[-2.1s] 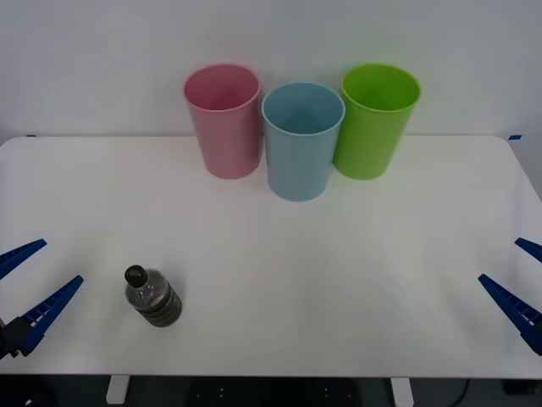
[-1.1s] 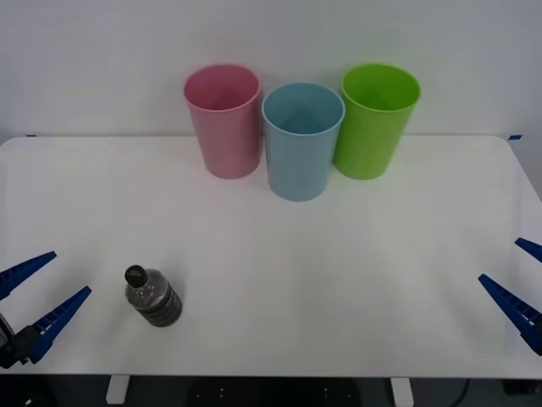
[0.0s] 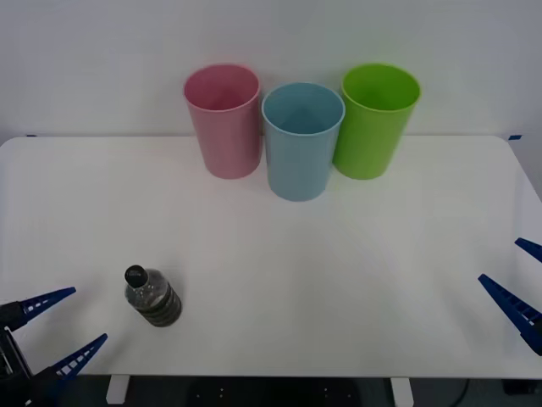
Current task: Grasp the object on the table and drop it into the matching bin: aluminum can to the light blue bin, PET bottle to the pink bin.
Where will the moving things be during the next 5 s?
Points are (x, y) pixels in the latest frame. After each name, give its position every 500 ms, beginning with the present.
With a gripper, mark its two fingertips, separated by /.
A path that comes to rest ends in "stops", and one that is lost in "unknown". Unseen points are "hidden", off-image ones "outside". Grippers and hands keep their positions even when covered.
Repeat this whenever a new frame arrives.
PET bottle with black cap: (154, 298) (154, 298) (154, 298) (154, 298) (154, 298) (153, 297) (150, 295) (138, 289) (116, 270) (88, 231) (66, 182)
robot's left gripper: (102, 333)/(72, 291) (125, 329)/(96, 290) (146, 325)/(117, 287) (164, 315)/(135, 278) (177, 307)/(148, 271) (182, 306)/(153, 270) (171, 292)/(162, 280) (159, 285)/(152, 277) (136, 267)/(129, 260) (109, 225)/(101, 220) (82, 171)/(72, 169)

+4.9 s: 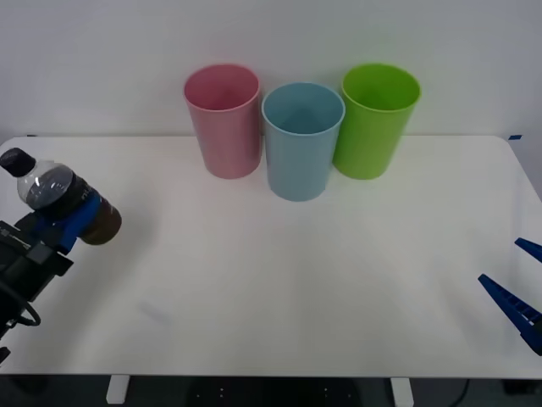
PET bottle with black cap: (66, 200) (66, 133) (86, 86) (142, 59) (187, 35) (210, 26) (218, 25) (229, 114) (233, 127) stops
robot's left gripper: (88, 188)/(79, 185) (89, 121)/(79, 119) (109, 80)/(98, 77) (160, 53)/(150, 51) (203, 32)/(193, 30) (224, 24)/(213, 22) (229, 24)/(219, 22) (249, 27)/(203, 19) (242, 38)/(197, 33) (211, 63)/(169, 55) (163, 103)/(125, 91)

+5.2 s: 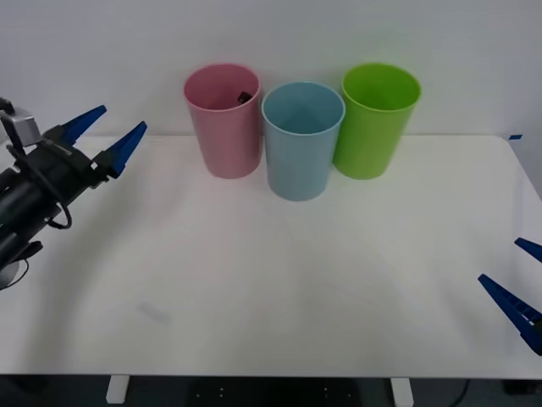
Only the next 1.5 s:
robot's left gripper: (137, 126)/(100, 111) (80, 178)/(43, 156) (49, 242)/(8, 211) (34, 280)/outside

